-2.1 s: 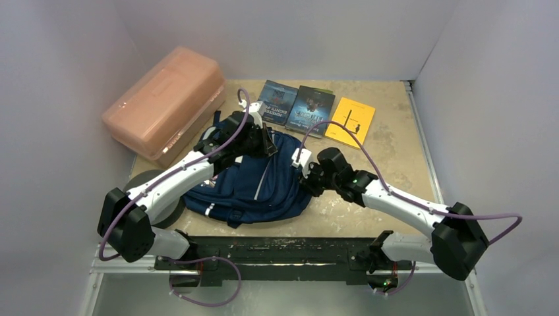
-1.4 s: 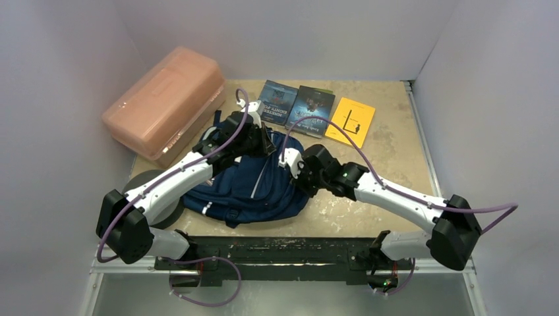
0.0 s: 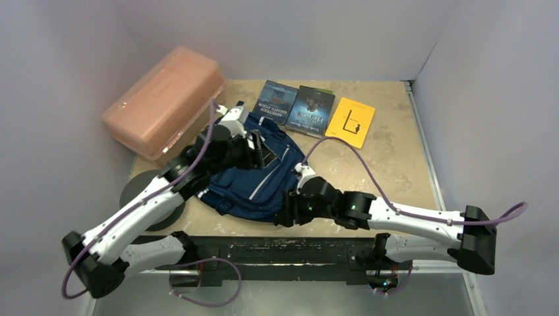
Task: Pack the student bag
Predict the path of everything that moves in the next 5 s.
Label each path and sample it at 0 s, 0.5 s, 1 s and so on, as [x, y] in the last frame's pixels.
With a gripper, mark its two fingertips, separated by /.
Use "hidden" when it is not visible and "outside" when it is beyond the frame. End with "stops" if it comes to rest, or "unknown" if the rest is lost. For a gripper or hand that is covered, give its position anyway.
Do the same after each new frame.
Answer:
navy blue backpack: [247, 166] [246, 165] [245, 165] [246, 165] [248, 166] [253, 166] [257, 167] [259, 168] [260, 168] [261, 168] [265, 171]
robot's left gripper: [260, 154]/[275, 155] [267, 226]/[284, 233] [270, 227]/[289, 230] [269, 223]/[285, 222] [271, 217]/[277, 217] [257, 219]/[258, 219] [284, 211]/[296, 213] [293, 216]/[309, 217] [292, 216]/[305, 216] [293, 211]/[298, 211] [273, 216]/[275, 216]
robot's right gripper: [275, 218]/[287, 215] [292, 189]/[308, 195] [291, 188]/[302, 194] [295, 190]/[295, 190] [296, 188]/[296, 188] [304, 182]/[304, 182] [307, 183]/[307, 183] [307, 182]/[307, 182] [307, 180]/[307, 180] stops

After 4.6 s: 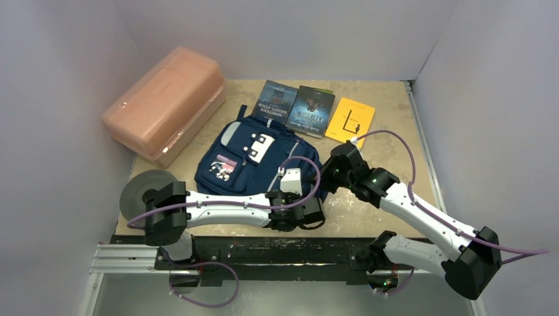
navy blue backpack: [261, 168] [265, 171] [256, 174] [252, 177] stops
dark glossy book with blue illustration: [310, 111] [310, 111] [310, 111] [310, 111] [310, 111] [310, 111] [308, 113] [295, 119] [280, 123] [267, 118] [288, 116]
robot's left gripper: [292, 211]/[296, 211] [263, 219]/[265, 219] [241, 226]/[260, 226] [248, 190]/[273, 196] [255, 190]/[278, 200] [254, 191]/[276, 201] [253, 190]/[276, 199] [250, 152]/[268, 142] [264, 136]/[273, 126] [252, 120]/[252, 117] [253, 145]/[265, 131]
robot's right gripper: [307, 179]/[307, 179] [310, 176]/[310, 176] [292, 183]/[293, 183] [309, 142]/[330, 144] [317, 129]/[326, 141] [315, 126]/[320, 137] [316, 130]/[316, 130] [320, 130]/[321, 131] [310, 141]/[311, 142] [282, 129]/[281, 139] [302, 122]/[303, 125]

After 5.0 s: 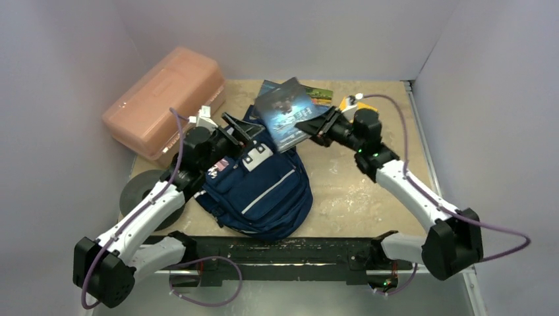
dark glossy book with blue illustration: [287, 114] [305, 136] [323, 157] [328, 180] [292, 182] [278, 175] [275, 177] stops
robot's left gripper: [253, 142]/[263, 128] [284, 206]/[302, 219] [288, 206]/[289, 207] [276, 164]/[277, 164] [279, 159]/[280, 159] [281, 161]/[282, 161] [278, 171]/[279, 171] [284, 175]/[285, 176] stops
robot's right gripper: [297, 124]/[298, 127] [358, 145]/[364, 147] [357, 158]/[362, 158] [339, 185]/[343, 186] [302, 184]/[304, 187] [273, 168]/[280, 175] [309, 168]/[323, 170] [298, 185]/[311, 190] [297, 181]/[304, 184] [298, 177]/[302, 179] [300, 179]/[307, 183]

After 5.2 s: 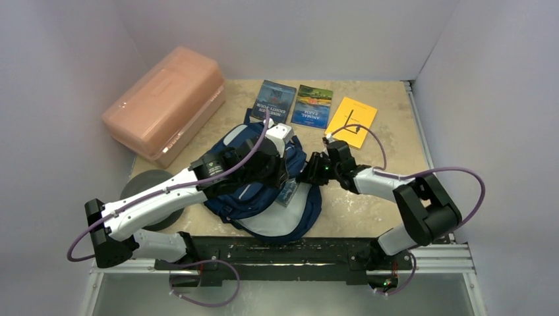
blue Nineteen Eighty-Four book: [273, 102] [273, 102] [273, 102] [273, 102] [273, 103] [275, 102] [278, 101] [285, 101] [290, 102] [297, 104] [300, 99]
blue and green Animal Farm book: [313, 106] [313, 106] [313, 106] [313, 106] [313, 106] [313, 106] [313, 106] [317, 109] [324, 112] [331, 111] [333, 111]
yellow book: [351, 122] [351, 122] [351, 122] [351, 122] [351, 122] [351, 122] [351, 123] [353, 124] [357, 126] [364, 129] [366, 130]
robot's left gripper: [288, 176]/[289, 176] [290, 174]/[291, 174] [290, 194]/[299, 199] [278, 132]/[301, 136] [249, 91]/[272, 91] [245, 108]/[266, 101] [260, 112]/[265, 109] [271, 105]/[274, 102] [283, 102]/[284, 101] [291, 102]/[292, 101] [268, 123]/[284, 114]
robot's right gripper: [296, 178]/[300, 180] [276, 180]/[282, 183] [336, 143]/[349, 151] [327, 112]/[339, 120] [293, 102]/[301, 108] [286, 106]/[294, 112] [286, 111]/[293, 117] [288, 111]/[295, 116] [297, 115]/[306, 125] [302, 113]/[303, 123] [307, 111]/[308, 113]

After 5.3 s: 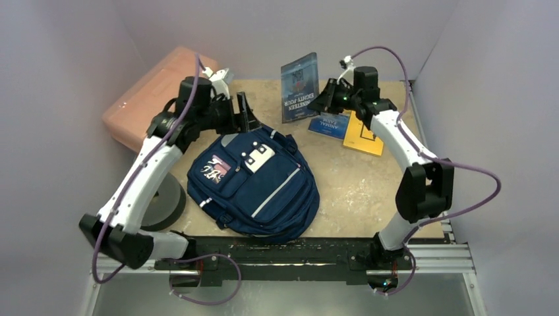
blue Nineteen Eighty-Four book: [300, 87] [255, 138] [230, 143] [242, 151] [255, 162] [299, 158] [343, 155] [374, 154] [364, 167] [329, 194] [290, 199]
robot's left gripper: [243, 126]/[261, 125] [231, 137]/[249, 124] [222, 161]/[239, 141] [229, 153]/[232, 149] [238, 165]/[240, 161] [241, 168]/[242, 163] [228, 166]/[246, 152] [297, 203]/[313, 216] [298, 208]/[299, 209] [270, 154]/[271, 154] [269, 156]/[270, 157]
robot's right gripper: [308, 107]/[310, 107] [278, 156]/[281, 154] [259, 162]/[261, 160] [252, 173]/[265, 157] [250, 180]/[262, 160] [265, 178]/[269, 171] [321, 157]/[325, 156] [377, 162]/[382, 164] [373, 166]/[377, 167] [344, 201]/[347, 202] [299, 203]/[301, 205]

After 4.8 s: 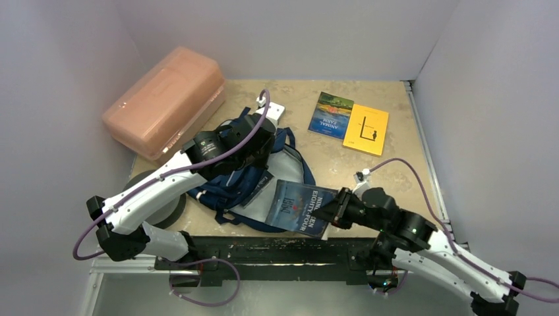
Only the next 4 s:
blue Nineteen Eighty-Four book: [302, 209] [276, 188] hidden [259, 181] hidden hidden hidden hidden hidden
robot's left gripper: [267, 153]/[268, 154] [275, 165]/[276, 165] [280, 169]/[281, 169] [274, 170]/[275, 170] [286, 199]/[300, 205] [316, 130]/[337, 131] [301, 119]/[316, 115] [311, 127]/[321, 122] [324, 120]/[330, 116]
robot's right gripper: [312, 212]/[314, 214] [285, 179]/[286, 181] [251, 178]/[261, 184] [291, 190]/[309, 188] [348, 127]/[369, 138] [358, 121]/[374, 131] [339, 106]/[352, 113] [332, 115]/[344, 120] [330, 117]/[340, 121]

